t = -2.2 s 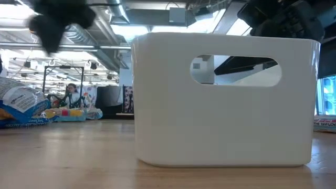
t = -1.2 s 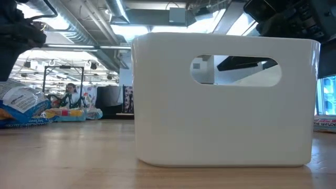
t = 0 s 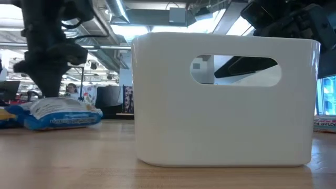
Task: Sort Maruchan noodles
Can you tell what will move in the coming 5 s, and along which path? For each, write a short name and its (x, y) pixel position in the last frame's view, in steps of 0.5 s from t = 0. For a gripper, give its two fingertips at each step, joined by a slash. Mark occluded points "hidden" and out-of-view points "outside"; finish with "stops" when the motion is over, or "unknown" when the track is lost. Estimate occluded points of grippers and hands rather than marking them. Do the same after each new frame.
blue Maruchan noodle packet: (56, 113) (93, 105) (114, 96) (128, 89) (133, 82) (138, 74) (154, 63) (176, 49) (190, 31) (198, 20) (188, 27)
robot's left gripper: (56, 102)/(56, 102) (98, 84)/(98, 84) (117, 73)/(117, 73) (128, 64)/(128, 64) (131, 58)/(131, 58) (136, 46)/(136, 46) (139, 38)/(139, 38) (134, 25)/(135, 14) (144, 28)/(147, 13) (147, 33)/(149, 20) outside
robot's right gripper: (229, 70)/(217, 73) (221, 62)/(213, 67) (197, 59)/(198, 65) (164, 54)/(167, 66) (143, 60)/(148, 73) (142, 56)/(144, 72) (145, 57)/(145, 62) (192, 46)/(189, 45) (214, 22)/(211, 14) (201, 32)/(202, 33) (189, 39)/(188, 41)

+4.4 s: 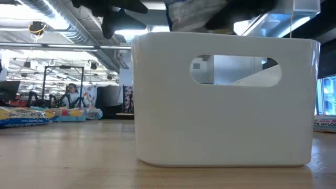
blue Maruchan noodle packet: (201, 18) (191, 25) (181, 31) (179, 31) (179, 28) (178, 28) (178, 29) (183, 28) (190, 26) (196, 24) (197, 25)
robot's left gripper: (147, 26)/(148, 11) (149, 14)/(149, 0) (172, 22)/(172, 14) (169, 34)/(168, 24) (161, 32)/(159, 20) (164, 40)/(163, 32) (159, 43)/(159, 39) (172, 25)/(173, 29) (183, 22)/(183, 29) (185, 19)/(185, 26) (189, 17)/(189, 24)
robot's right gripper: (205, 26)/(205, 26) (191, 31)/(190, 34) (184, 43)/(183, 45) (185, 44)/(184, 46) (180, 36)/(179, 38) (178, 32)/(178, 35) (215, 31)/(209, 38) (225, 6)/(219, 28) outside/(213, 22) (214, 7)/(212, 30) (211, 12)/(210, 33)

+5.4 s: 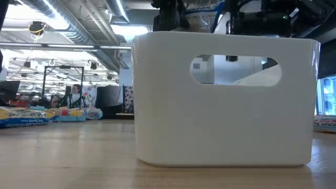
blue Maruchan noodle packet: (197, 25) (196, 20) (200, 20) (206, 23) (214, 25) (221, 27) (220, 19) (215, 16) (203, 23) (198, 16) (202, 0)
robot's left gripper: (188, 17)/(187, 24) (186, 11)/(186, 19) (179, 3)/(180, 10) (156, 32)/(156, 34) (172, 19)/(172, 12) (192, 28)/(196, 10) (204, 31)/(207, 4) (205, 24)/(206, 8) (192, 25)/(193, 13) (189, 27)/(190, 18) outside
robot's right gripper: (198, 11)/(198, 32) (198, 12)/(198, 20) (204, 10)/(204, 18) (215, 4)/(213, 13) (230, 17)/(224, 26) (232, 15)/(226, 22) (226, 9)/(219, 15) (220, 5)/(215, 11) outside/(231, 11) (244, 31)/(235, 43) (228, 12)/(224, 25)

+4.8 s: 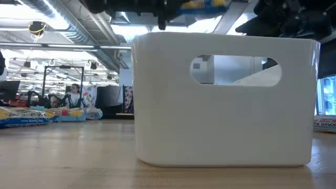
blue Maruchan noodle packet: (202, 0) hidden hidden hidden (201, 1) (201, 29) (201, 32) (199, 29) stops
robot's left gripper: (195, 5)/outside outside outside outside outside (153, 14)/(154, 3) (173, 25)/(174, 9) (185, 30)/(186, 15) (184, 31)/(185, 24) stops
robot's right gripper: (235, 25)/(228, 38) outside/(216, 7) outside outside outside (212, 30)/(211, 31) (208, 20)/(207, 21) (206, 15)/(205, 17) (225, 10)/(219, 21) (201, 4)/(199, 20) (192, 23)/(191, 33)

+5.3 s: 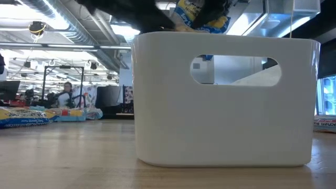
blue Maruchan noodle packet: (198, 28) (187, 36) (180, 53) (178, 63) (177, 71) (176, 86) hidden hidden hidden hidden hidden
robot's left gripper: (171, 35)/(173, 27) (134, 46)/(134, 37) (137, 46)/(135, 35) (137, 47)/(136, 36) (136, 48)/(136, 38) (136, 48)/(136, 38) (137, 48)/(136, 38) (137, 48)/(136, 38) (142, 41)/(143, 31) (128, 61)/(132, 53) (24, 83)/(19, 85)
robot's right gripper: (192, 24)/(191, 28) (180, 32)/(181, 34) (172, 64)/(172, 65) (172, 75)/(172, 77) (175, 83)/(174, 85) (174, 95)/(173, 96) (172, 101)/(171, 102) (172, 89)/(172, 89) (203, 35)/(201, 44) (239, 34)/(225, 49) (244, 45)/(229, 57)

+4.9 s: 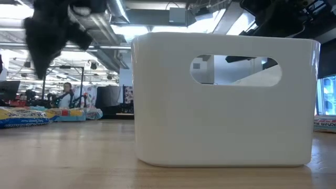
blue Maruchan noodle packet: (20, 118) (20, 118) (27, 120) (67, 115) (71, 117) (71, 117) (71, 117) (71, 117) hidden hidden hidden
white plastic bin: (225, 99) (225, 99) (225, 99) (225, 99) (225, 99) (225, 99) (210, 93) (196, 88) stops
robot's left gripper: (39, 81)/(37, 81) outside (14, 110)/(9, 112) (71, 113)/(77, 112) (127, 81)/(128, 70) (130, 118)/(132, 118) (109, 82)/(110, 81) (49, 109)/(46, 113) (109, 115)/(109, 117) (134, 121)/(136, 124) (138, 123)/(141, 125)
robot's right gripper: (244, 45)/(229, 57) (243, 43)/(228, 55) (241, 40)/(227, 53) (238, 37)/(224, 50) (252, 53)/(237, 68) (218, 87)/(217, 89) (225, 85)/(216, 91) (206, 79)/(206, 88) (197, 99)/(202, 108) (187, 97)/(196, 113) (181, 86)/(189, 109)

